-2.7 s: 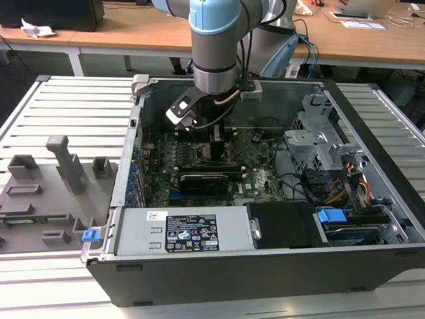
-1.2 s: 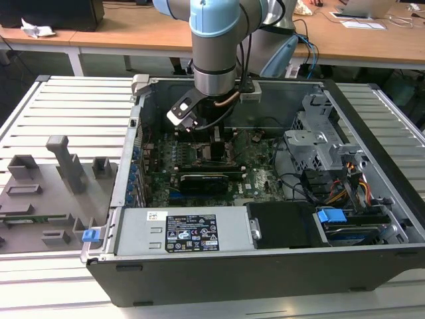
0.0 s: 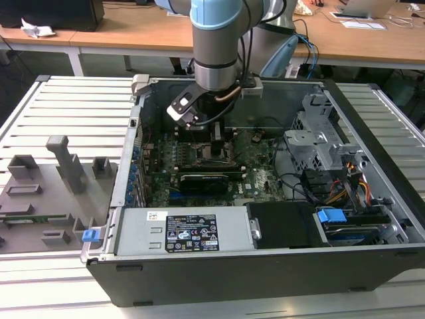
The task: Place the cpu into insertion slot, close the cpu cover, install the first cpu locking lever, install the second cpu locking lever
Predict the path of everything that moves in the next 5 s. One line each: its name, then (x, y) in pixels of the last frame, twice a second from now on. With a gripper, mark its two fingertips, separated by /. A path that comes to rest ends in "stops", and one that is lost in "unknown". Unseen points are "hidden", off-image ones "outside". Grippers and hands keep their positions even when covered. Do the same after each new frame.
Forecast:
gripper: (216, 157)/(215, 149) (216, 153)/(216, 152) (216, 152)/(216, 152) (216, 152)/(216, 152) (216, 151)/(216, 151) (216, 151)/(216, 151) (216, 151)/(216, 151) (216, 149)/(216, 149) (216, 146)/(216, 146) (216, 137)/(216, 136) (219, 137)/(219, 137)

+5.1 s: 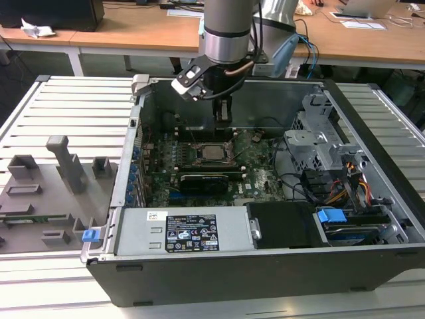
gripper: (219, 137)/(219, 137) (228, 136)/(228, 136) (235, 135)/(235, 135) (244, 135)/(244, 135) (249, 134)/(249, 134) (253, 134)/(253, 134) (257, 138)/(257, 137) (255, 139)/(255, 138) (253, 139)/(252, 138) (251, 139)/(251, 138) (249, 139)/(249, 138)

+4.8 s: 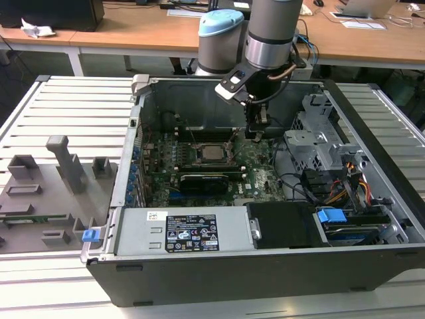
metal CPU socket cover: (236, 143) (234, 142) (231, 141) (229, 141) (227, 141) (224, 142) (221, 143) (218, 144) (217, 147) (215, 150) (214, 152)
gripper: (250, 139)/(250, 138) (247, 139)/(247, 138) (244, 139)/(244, 138) (240, 139)/(240, 138) (236, 139)/(236, 139) (231, 139)/(231, 139) (228, 141)/(228, 141) (222, 146)/(222, 146) (215, 149)/(215, 149) (208, 152)/(208, 152) (206, 154)/(206, 154)

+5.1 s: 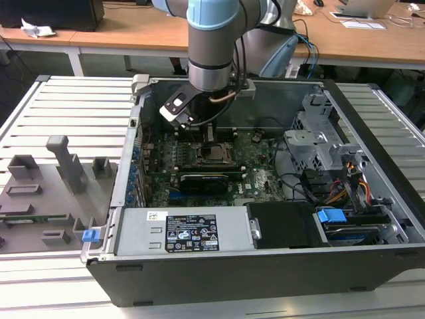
gripper: (206, 154)/(206, 154) (206, 155)/(206, 155) (207, 152)/(207, 152) (212, 152)/(212, 152) (215, 152)/(215, 152) (215, 151)/(215, 151) (215, 150)/(215, 150) (215, 148)/(215, 148) (215, 147)/(215, 147) (216, 143)/(216, 143) (216, 137)/(216, 136)

